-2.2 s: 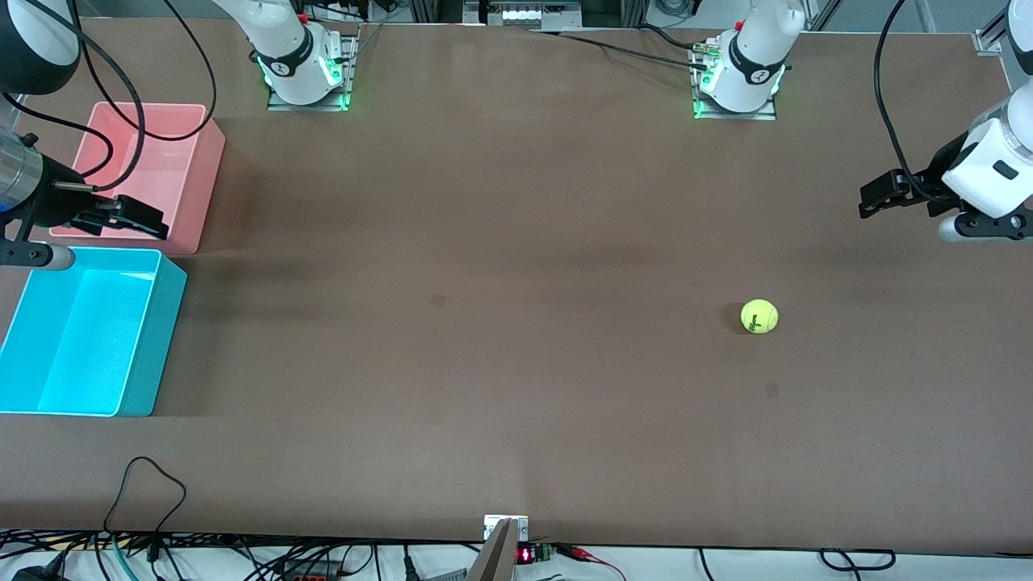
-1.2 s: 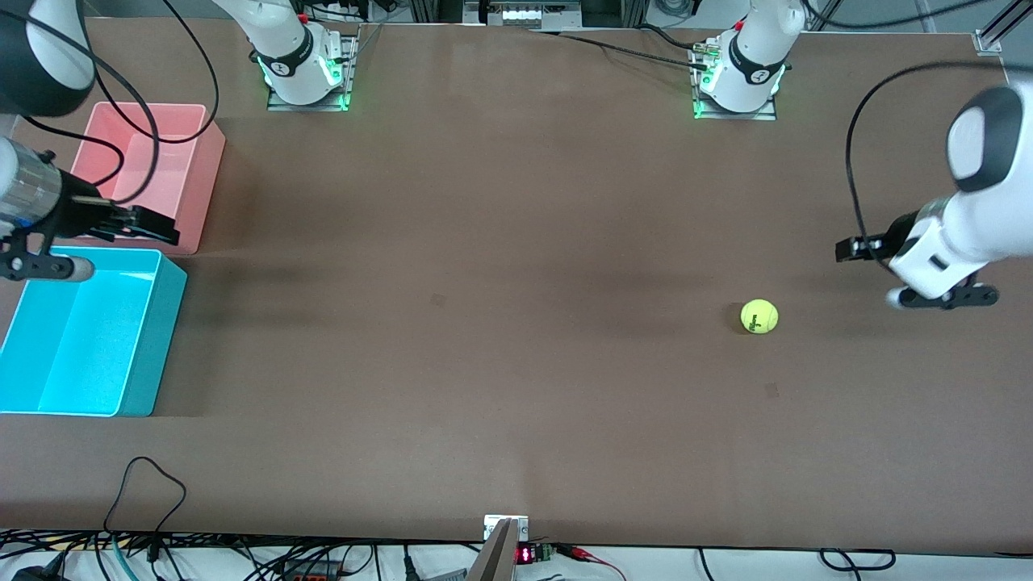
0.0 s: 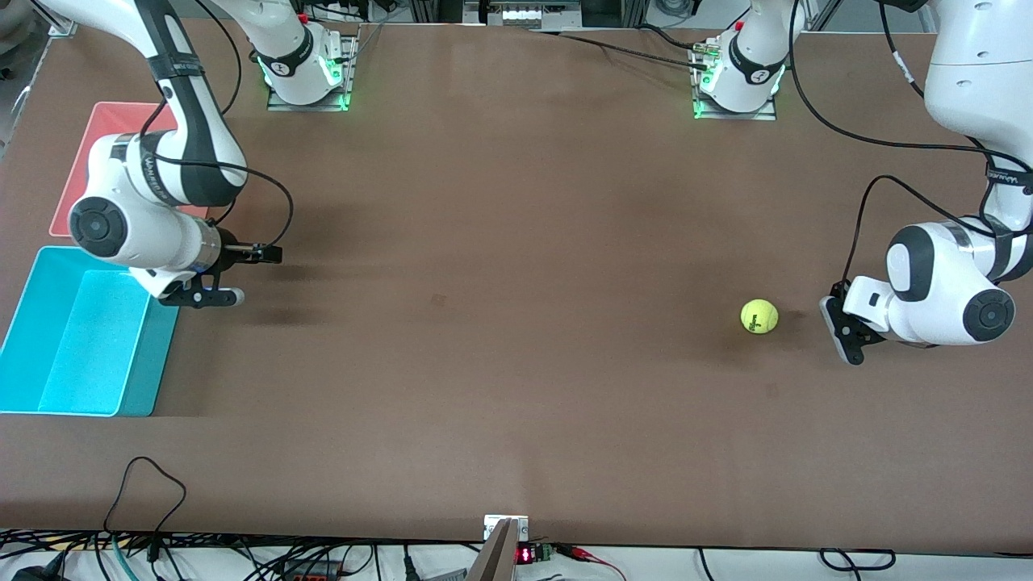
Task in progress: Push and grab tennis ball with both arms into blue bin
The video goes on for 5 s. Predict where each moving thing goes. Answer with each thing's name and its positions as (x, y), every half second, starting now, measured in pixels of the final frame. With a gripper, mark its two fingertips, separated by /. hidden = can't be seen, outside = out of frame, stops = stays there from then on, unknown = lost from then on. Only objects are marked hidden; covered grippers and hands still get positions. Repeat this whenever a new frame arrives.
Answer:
yellow tennis ball: (759, 316) (759, 316) (742, 313) (644, 291) (542, 266) (485, 250) (427, 234) (381, 224) (387, 236) stops
robot's left gripper: (826, 312)/(826, 312) (817, 322)/(817, 323) (790, 323)/(791, 324) (701, 320)/(701, 321) (803, 328)/(803, 328) (829, 331)/(830, 332) (822, 313)/(842, 331) (839, 316)/(889, 351) (856, 317)/(919, 337) (895, 292)/(962, 292) (883, 258)/(948, 258)
robot's right gripper: (231, 258)/(276, 258) (248, 249)/(291, 249) (255, 247)/(297, 246) (255, 247)/(297, 245) (276, 230)/(317, 225) (300, 211)/(339, 208) (330, 196)/(368, 194) (339, 201)/(377, 200) (340, 202)/(378, 201) (360, 212)/(400, 203) (369, 232)/(409, 218)

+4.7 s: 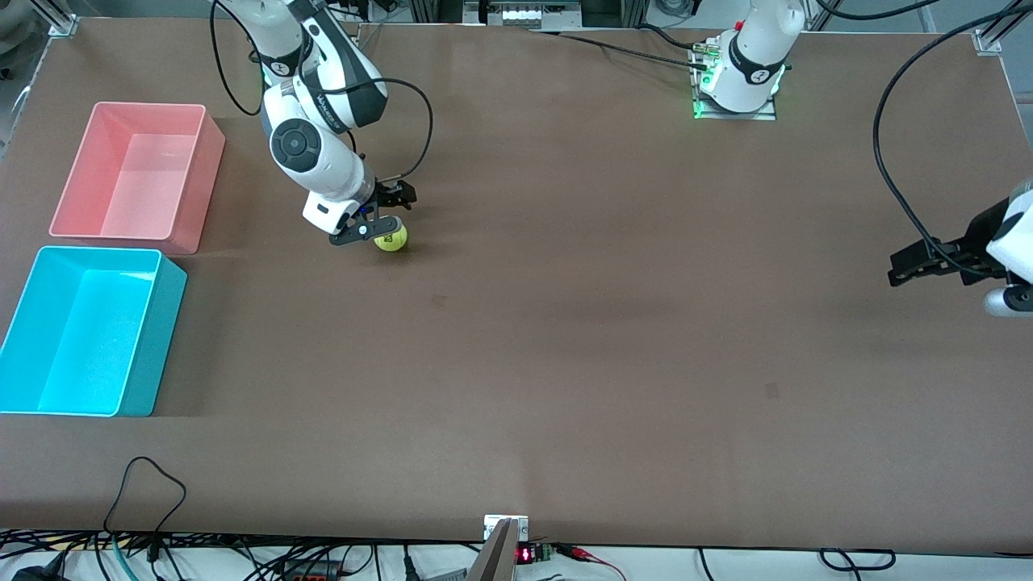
yellow tennis ball: (391, 236) (392, 236) (392, 236) (392, 236) (392, 236) (377, 238) (284, 251) (191, 265) (103, 270) (94, 279) (118, 282)
robot's left gripper: (893, 278)/(959, 277) (883, 252)/(947, 252) (873, 235)/(936, 234) (864, 229)/(927, 229) (867, 229)/(929, 228) (869, 225)/(932, 224) (870, 223)/(932, 222) (868, 223)/(931, 222) (875, 223)/(937, 221) (873, 222)/(936, 220) (869, 216)/(932, 214)
robot's right gripper: (367, 219)/(407, 207) (370, 235)/(409, 220) (363, 245)/(401, 230) (369, 247)/(406, 232) (373, 245)/(409, 230) (379, 245)/(405, 233) (368, 260)/(395, 248) (232, 291)/(267, 283) (90, 276)/(127, 268) (79, 285)/(115, 279) (105, 286)/(137, 281)

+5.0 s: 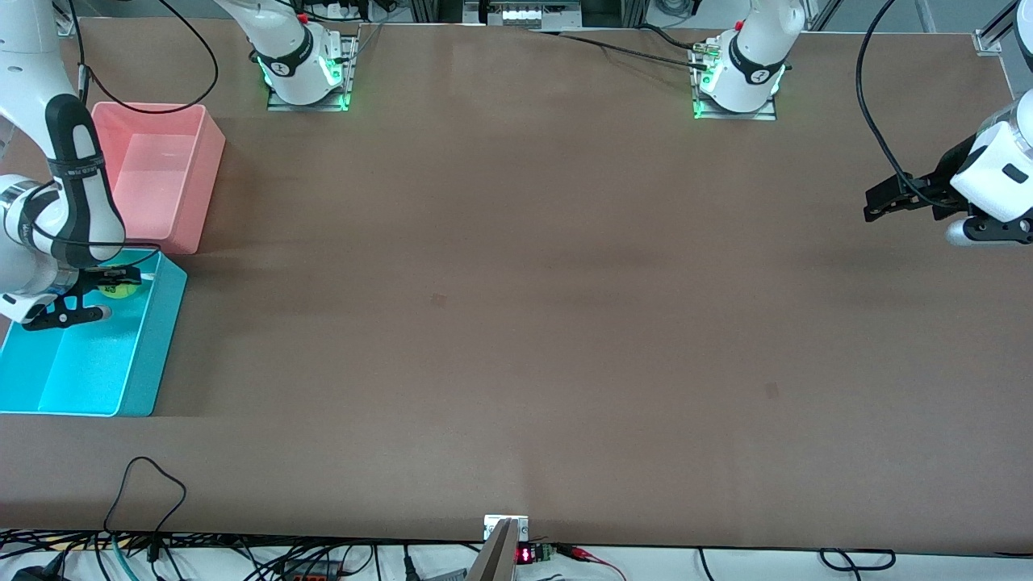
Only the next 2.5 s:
robot's right gripper: (105, 286)/(137, 281) (103, 287)/(138, 282) (86, 296)/(134, 289) (47, 295)/(102, 286) (54, 265)/(117, 249) (68, 220)/(135, 211)

